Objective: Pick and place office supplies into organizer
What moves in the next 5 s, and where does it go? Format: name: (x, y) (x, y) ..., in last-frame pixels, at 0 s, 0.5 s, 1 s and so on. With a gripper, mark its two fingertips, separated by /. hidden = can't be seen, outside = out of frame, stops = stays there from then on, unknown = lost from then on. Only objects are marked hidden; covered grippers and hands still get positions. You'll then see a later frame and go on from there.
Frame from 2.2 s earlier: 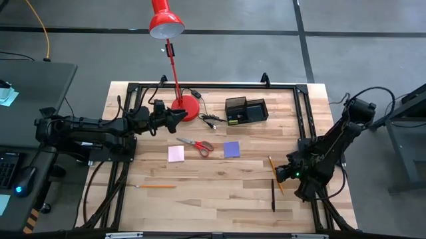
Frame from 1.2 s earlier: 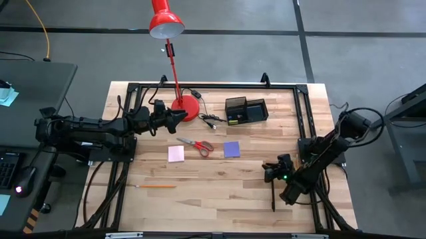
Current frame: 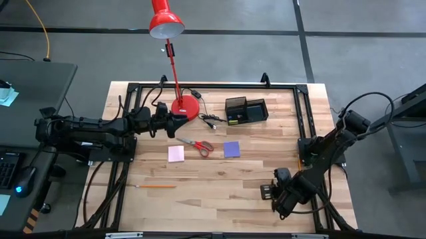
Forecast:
black pen: (273, 195) (273, 195) (273, 195) hidden hidden hidden (243, 180) (237, 173) (230, 168) (217, 157) (204, 137)
robot's left gripper: (188, 117)/(189, 120) (188, 119)/(189, 122) (189, 121)/(189, 124) (189, 121)/(189, 124) (189, 121)/(189, 124) (189, 121)/(189, 124) (189, 121)/(189, 124) (189, 122)/(190, 125) (189, 125)/(189, 128) (187, 136)/(187, 139) (186, 142)/(186, 144)
robot's right gripper: (271, 194)/(276, 194) (269, 196)/(273, 195) (271, 197)/(275, 197) (270, 198)/(274, 198) (263, 195)/(266, 195) (253, 189)/(255, 188) (240, 179)/(240, 179) (237, 175)/(238, 174) (229, 169)/(229, 169) (216, 158)/(216, 158) (203, 139)/(204, 139)

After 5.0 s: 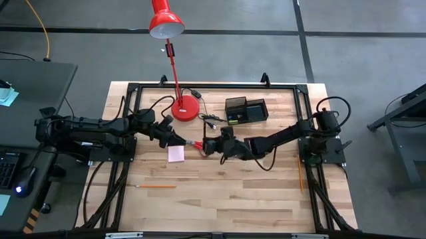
black pen: (204, 137) (201, 125) (201, 123) (201, 122) (201, 122) (204, 123) (208, 125) (209, 126) stops
robot's left gripper: (186, 142)/(186, 144) (188, 135)/(188, 137) (190, 133)/(191, 135) (197, 132)/(197, 134) (200, 135)/(200, 136) (200, 136)/(200, 136) (198, 140)/(198, 140) (198, 139)/(198, 139) (196, 144)/(196, 144) (200, 133)/(199, 137) (204, 122)/(204, 127)
robot's right gripper: (203, 139)/(204, 139) (200, 128)/(200, 128) (200, 125)/(200, 125) (200, 124)/(200, 124) (200, 123)/(200, 123) (199, 125)/(199, 125) (195, 132)/(196, 131) (196, 131)/(197, 130) (206, 144)/(208, 142) (213, 143)/(214, 141) (215, 134)/(216, 129)

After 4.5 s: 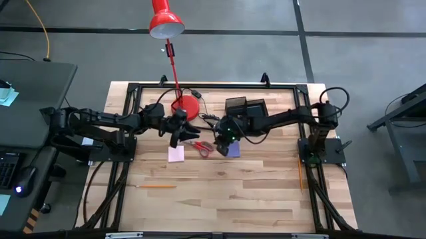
robot's left gripper: (200, 133)/(199, 137) (204, 122)/(204, 127) (206, 120)/(205, 125) (206, 123)/(204, 127) (205, 123)/(204, 128) (205, 124)/(204, 128) (205, 123)/(204, 127) (198, 125)/(194, 128) (192, 126)/(192, 129) (193, 127)/(193, 131) (194, 137)/(193, 141)
robot's right gripper: (213, 143)/(214, 141) (215, 134)/(216, 129) (217, 136)/(218, 131) (216, 133)/(218, 128) (214, 133)/(216, 128) (214, 136)/(214, 136) (208, 137)/(209, 137) (210, 134)/(210, 134) (220, 134)/(220, 134) (216, 131)/(215, 130) (214, 132)/(214, 132)

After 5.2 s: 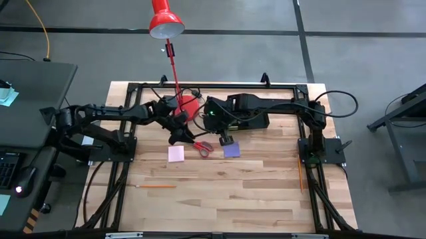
black pen: (204, 133) (204, 133) (205, 131) (207, 120) (201, 96) (189, 84) (186, 83) (186, 84) (186, 85) (187, 86) (192, 86)
robot's left gripper: (195, 139)/(194, 143) (194, 141)/(194, 142) (195, 140)/(195, 141) (201, 128)/(201, 128) (200, 103)/(200, 103) (188, 98)/(188, 98) (187, 95)/(187, 96) (187, 96)/(187, 97) (187, 97)/(187, 97) (187, 97)/(188, 98) (186, 100)/(186, 104)
robot's right gripper: (212, 132)/(212, 131) (212, 133)/(212, 132) (212, 128)/(212, 125) (211, 110)/(212, 106) (224, 84)/(226, 80) (220, 87)/(221, 84) (210, 83)/(213, 78) (192, 77)/(194, 72) (186, 78)/(187, 73) (187, 80)/(187, 80) (191, 79)/(191, 79)

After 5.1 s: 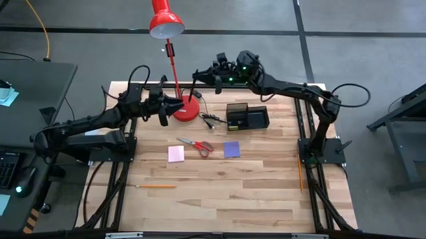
black pen: (193, 86) (208, 97) (223, 101) (234, 104) (237, 105) (236, 107) (236, 110) stops
robot's left gripper: (183, 100)/(184, 104) (166, 97)/(169, 100) (167, 97)/(169, 100) (167, 98)/(170, 101) (167, 98)/(170, 101) (167, 98)/(170, 101) (168, 98)/(170, 102) (174, 105)/(176, 110) (182, 118)/(182, 122) (194, 124)/(194, 128) (202, 132)/(202, 137)
robot's right gripper: (193, 77)/(193, 77) (204, 89)/(204, 89) (227, 93)/(227, 93) (234, 93)/(234, 93) (235, 96)/(236, 96) (229, 98)/(231, 96) (225, 98)/(226, 96) (228, 111)/(229, 109) (228, 109)/(230, 107) stops

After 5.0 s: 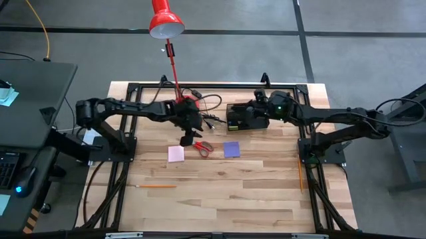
red-handled scissors: (198, 146) (198, 146) (198, 146) (198, 146) (199, 146) (200, 146) (204, 141) (217, 135) (217, 106) (212, 97) (207, 94)
robot's left gripper: (202, 132)/(202, 137) (210, 135)/(208, 140) (211, 137)/(209, 142) (209, 139)/(206, 144) (208, 142)/(206, 145) (210, 144)/(209, 145) (215, 141)/(214, 141) (226, 129)/(226, 129) (227, 100)/(227, 100) (223, 86)/(223, 86) (213, 85)/(213, 85)
robot's right gripper: (231, 108)/(233, 107) (245, 101)/(246, 99) (245, 104)/(246, 102) (245, 104)/(246, 102) (245, 104)/(246, 102) (245, 104)/(246, 102) (246, 103)/(247, 101) (269, 89)/(271, 87) (265, 101)/(267, 99) (253, 104)/(255, 101) (249, 104)/(251, 102)

